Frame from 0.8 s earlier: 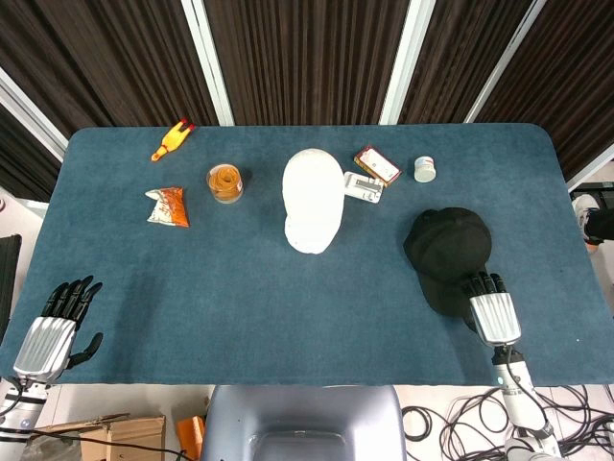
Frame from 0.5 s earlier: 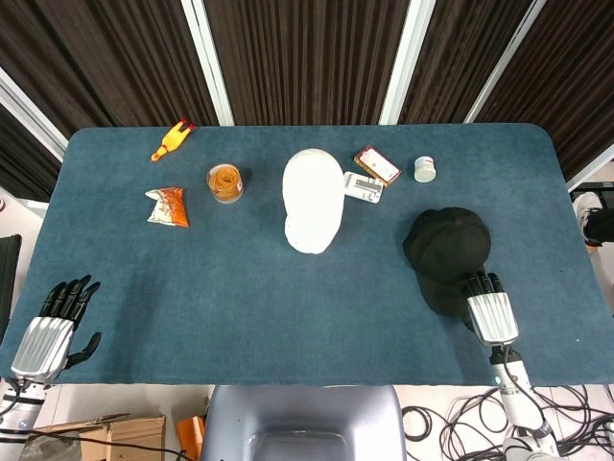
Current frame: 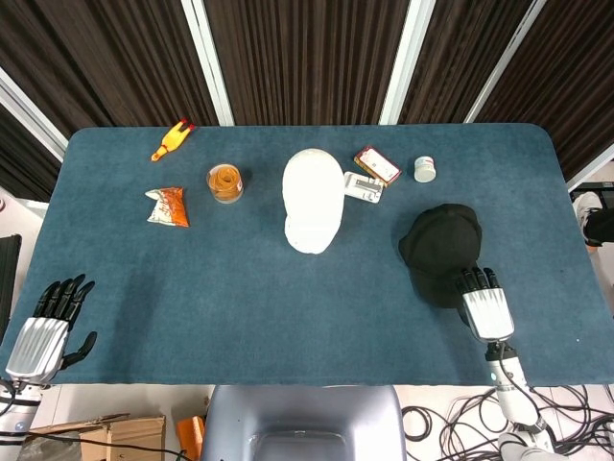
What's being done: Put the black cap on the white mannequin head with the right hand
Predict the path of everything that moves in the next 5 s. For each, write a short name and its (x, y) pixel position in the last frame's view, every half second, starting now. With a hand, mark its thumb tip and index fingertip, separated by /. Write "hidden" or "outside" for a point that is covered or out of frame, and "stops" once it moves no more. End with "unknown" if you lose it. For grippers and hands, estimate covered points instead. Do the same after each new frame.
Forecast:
black cap: (441, 254) (447, 243) (454, 225) (465, 177) (401, 139) (352, 134) (330, 159) (322, 184) (321, 197) stops
right robot hand: (460, 293)/(460, 276) (466, 285)/(468, 273) (478, 266)/(480, 255) (491, 224)/(490, 211) (425, 191)/(420, 177) (370, 187)/(362, 174) (344, 212)/(335, 200) (335, 238)/(326, 228) (337, 245)/(326, 236) (335, 244)/(323, 228) (389, 260)/(385, 222)

